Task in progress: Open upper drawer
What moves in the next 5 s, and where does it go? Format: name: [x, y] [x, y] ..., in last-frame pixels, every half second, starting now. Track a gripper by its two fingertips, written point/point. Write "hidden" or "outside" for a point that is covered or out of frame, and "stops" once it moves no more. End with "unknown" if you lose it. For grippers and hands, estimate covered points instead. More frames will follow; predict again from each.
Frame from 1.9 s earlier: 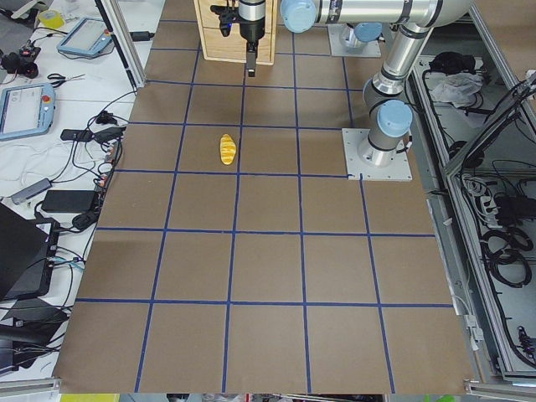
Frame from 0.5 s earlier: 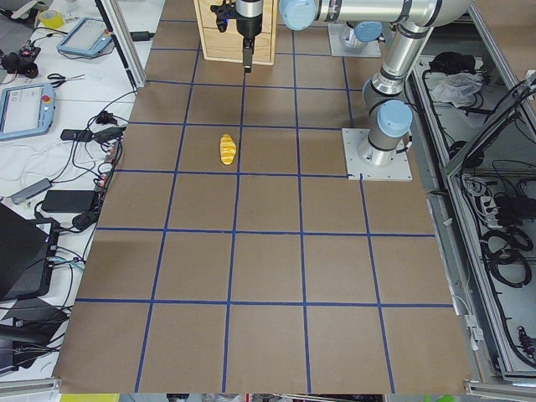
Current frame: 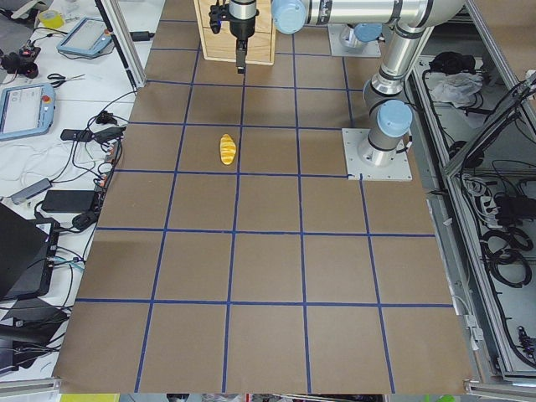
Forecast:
black robot gripper: [240, 74]/[240, 67] [234, 64]/[235, 58] [233, 54]/[233, 49] [231, 45]/[232, 39] [231, 36]/[231, 31] [233, 34]/[233, 30] [235, 32]/[235, 28] stops

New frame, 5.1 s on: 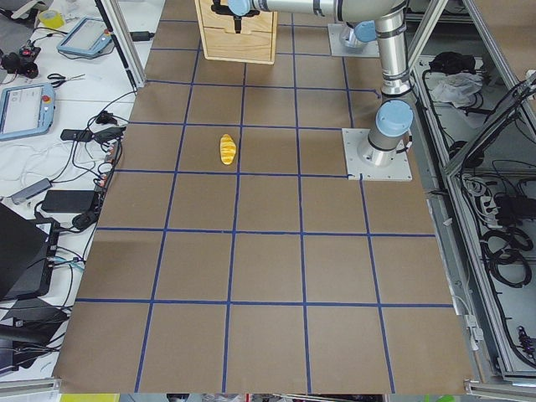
black robot gripper: [238, 33]/[238, 30] [237, 34]/[237, 31] [237, 35]/[237, 32] [236, 36]/[236, 33] [235, 38]/[235, 34] [232, 41]/[232, 36] [229, 43]/[230, 39] [228, 44]/[228, 40] stops

